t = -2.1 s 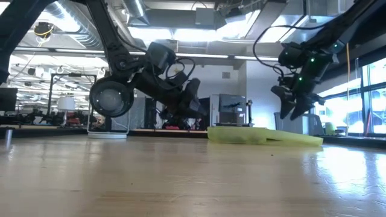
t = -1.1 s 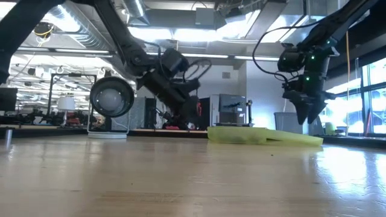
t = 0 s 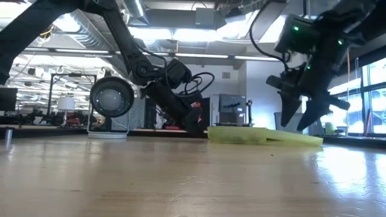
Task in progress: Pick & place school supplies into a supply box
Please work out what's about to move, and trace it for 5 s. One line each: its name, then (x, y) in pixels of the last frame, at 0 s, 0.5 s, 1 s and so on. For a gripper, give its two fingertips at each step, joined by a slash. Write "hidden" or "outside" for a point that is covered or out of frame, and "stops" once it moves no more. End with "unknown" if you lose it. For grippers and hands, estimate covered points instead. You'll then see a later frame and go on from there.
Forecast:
yellow plastic supply box: (262, 136) (261, 136) (259, 135) (257, 135) (250, 132) (238, 125) (230, 122) (228, 126) (233, 128) (236, 130) (237, 130)
robot's left gripper: (205, 136)/(205, 136) (205, 136)/(205, 136) (204, 136)/(204, 136) (204, 136)/(204, 136) (204, 136)/(204, 136) (204, 137)/(204, 137) (202, 138)/(202, 138) (201, 139)/(201, 139) (198, 142)/(198, 142) (200, 145)/(200, 145) (200, 145)/(200, 145)
robot's right gripper: (284, 124)/(298, 128) (284, 140)/(298, 143) (279, 144)/(293, 145) (279, 142)/(292, 141) (278, 134)/(290, 131) (267, 128)/(273, 119) (250, 130)/(250, 118) (230, 130)/(229, 118) (232, 128)/(233, 121) (230, 89)/(235, 89) (237, 108)/(242, 109)

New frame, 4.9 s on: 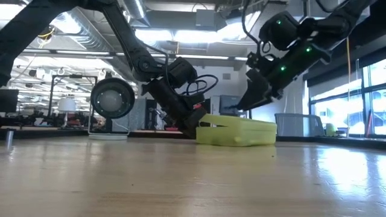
yellow plastic supply box: (236, 130) (237, 130) (240, 131) (251, 132) (264, 133) stops
robot's left gripper: (200, 145)/(200, 145) (201, 143)/(201, 143) (208, 140)/(208, 140) (214, 139)/(214, 139) (230, 130)/(230, 130) (198, 66)/(198, 66) (133, 36)/(133, 36) (113, 37)/(113, 37) (105, 43)/(105, 43) (104, 52)/(104, 52) (104, 58)/(104, 58)
robot's right gripper: (238, 107)/(243, 108) (238, 111)/(243, 112) (239, 121)/(244, 121) (242, 121)/(243, 120) (246, 94)/(247, 95) (272, 71)/(270, 76) (305, 56)/(297, 64) (311, 63)/(303, 70) (307, 60)/(299, 66) (304, 55)/(297, 62) (304, 55)/(297, 62)

